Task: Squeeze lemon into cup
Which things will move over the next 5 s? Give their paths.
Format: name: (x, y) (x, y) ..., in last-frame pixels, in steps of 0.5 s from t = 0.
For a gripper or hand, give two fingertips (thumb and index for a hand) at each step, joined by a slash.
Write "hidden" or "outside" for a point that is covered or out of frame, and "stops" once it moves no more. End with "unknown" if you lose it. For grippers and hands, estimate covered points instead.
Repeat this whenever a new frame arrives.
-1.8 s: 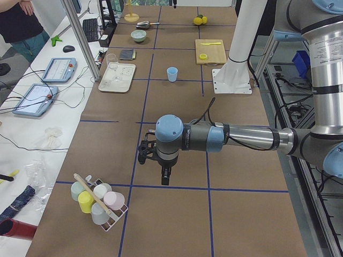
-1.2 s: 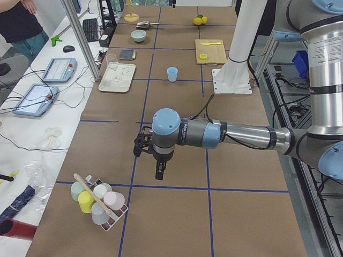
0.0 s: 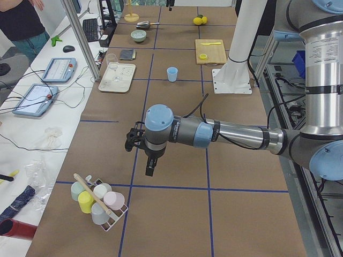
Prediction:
robot's right gripper: (170, 11)/(167, 7) (170, 22)/(166, 18) (176, 33)/(173, 29) (184, 44)/(182, 38) (193, 52)/(192, 46) (198, 55)/(196, 48) (202, 57)/(200, 50) (203, 58)/(201, 51) stops

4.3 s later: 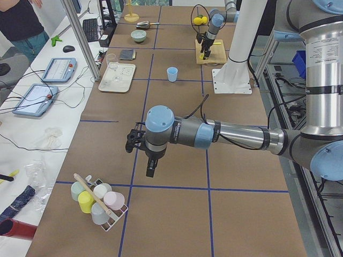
yellow lemon slice: (203, 56) (203, 56) (203, 56) (203, 56) (203, 56) (202, 55) (199, 54) (193, 53) (188, 51) (181, 53) (172, 60)
green-handled reacher tool: (69, 27) (69, 27) (69, 27) (69, 27) (69, 27) (69, 27) (69, 27) (69, 27) (69, 27) (64, 23) (56, 13)
hand on the left: outside outside outside outside (49, 16)/(53, 21) (35, 35)/(36, 40) (23, 52)/(22, 58) (20, 55)/(21, 60) (18, 57)/(20, 63) (18, 59)/(20, 65) (20, 61)/(21, 66)
hand on the right: (39, 3)/(41, 8) (39, 3)/(41, 7) (39, 3)/(41, 7) (38, 3)/(40, 8) (37, 4)/(39, 9) (38, 4)/(40, 10) (42, 10)/(45, 14) (48, 19)/(52, 22) (54, 29)/(59, 30) (54, 27)/(60, 28) (49, 13)/(54, 15)
robot's right gripper: (204, 59)/(202, 53) (204, 59)/(202, 53) (204, 59)/(202, 54) (204, 59)/(202, 54) (203, 56)/(203, 54) (201, 54)/(201, 53) (200, 51)/(200, 50) (197, 48)/(197, 48) (190, 48)/(190, 47) (179, 51)/(179, 51) (169, 59)/(169, 58)

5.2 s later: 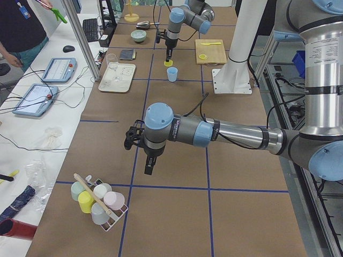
green-handled reacher tool: (51, 9) (46, 7) (40, 5) (29, 10) (18, 15) (20, 14) (24, 12) (21, 12) (16, 13) hidden hidden
hand on the left: (20, 61)/(22, 66) (16, 61)/(19, 66) (13, 61)/(15, 65) (10, 63)/(12, 67) (7, 65)/(8, 69) (7, 54)/(9, 59) (8, 43)/(9, 47) (7, 42)/(8, 46) (5, 40)/(6, 44) (5, 21)/(3, 26) (9, 12)/(10, 18)
hand on the right: (46, 7)/(51, 9) (41, 4)/(46, 5) (35, 2)/(40, 3) (27, 12)/(27, 15) (19, 21)/(15, 28) (21, 20)/(16, 25) (24, 17)/(20, 20) (21, 20)/(16, 23) (14, 21)/(10, 24) (7, 11)/(3, 14) (9, 5)/(11, 9)
robot's left gripper: (149, 172)/(154, 153) (149, 171)/(154, 153) (149, 171)/(154, 153) (149, 171)/(154, 153) (147, 170)/(153, 151) (141, 164)/(148, 146) (140, 163)/(147, 145) (129, 151)/(138, 134) (129, 136)/(139, 121) (146, 125)/(152, 112) (152, 132)/(156, 120)
robot's right gripper: (167, 62)/(167, 61) (169, 64)/(169, 63) (171, 65)/(171, 64) (172, 66)/(172, 61) (168, 57)/(166, 49) (154, 26)/(150, 21) (163, 5)/outside (170, 1)/outside stops

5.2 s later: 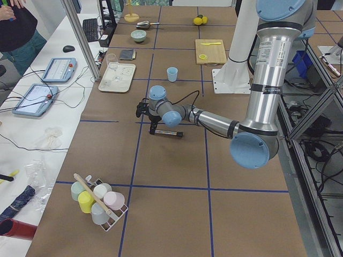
steel muddler with black tip: (166, 133) (166, 133) (166, 133) (166, 133) (166, 132) (164, 128) (159, 115) (155, 93) (153, 68) (156, 51) (166, 46)
hand on the left: (12, 10)/(15, 18) outside outside outside outside outside (24, 1)/(29, 4) (20, 15)/(23, 19) (13, 36)/(14, 41) (12, 45)/(11, 50) (14, 40)/(15, 45)
robot's left gripper: (153, 134)/(156, 123) (155, 135)/(157, 126) (154, 134)/(156, 129) (154, 134)/(155, 130) (154, 134)/(156, 130) (154, 130)/(156, 127) (148, 116)/(150, 113) (137, 86)/(140, 83) (138, 57)/(142, 55) (150, 39)/(155, 38) (162, 38)/(166, 37)

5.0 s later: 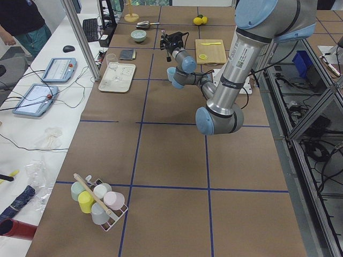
steel muddler with black tip: (166, 46) (167, 51) (168, 57) (170, 58) (170, 54) (171, 50) (168, 49) (161, 66) (154, 85) (152, 103) (157, 122)
robot's left gripper: (162, 37)/(166, 36) (163, 44)/(167, 42) (164, 49)/(168, 48) (166, 53)/(169, 52) (167, 51)/(170, 50) (167, 41)/(171, 40) (162, 43)/(165, 42) (153, 51)/(156, 49) (144, 74)/(147, 72) (139, 97)/(141, 95) (145, 122)/(147, 120)

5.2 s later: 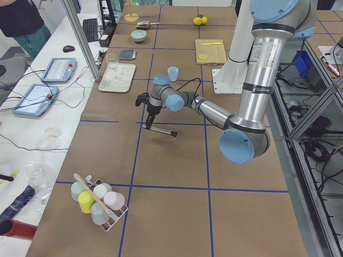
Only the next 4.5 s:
steel muddler with black tip: (160, 130) (163, 131) (166, 133) (163, 134) (162, 134) (162, 135) (162, 135) hidden hidden hidden
robot's left gripper: (148, 131)/(150, 128) (154, 133)/(155, 130) (154, 134)/(155, 132) (151, 135)/(152, 132) (150, 137)/(152, 130) (150, 134)/(153, 124) (148, 140)/(149, 126) (142, 173)/(148, 156) (148, 197)/(153, 177) (153, 193)/(157, 172)

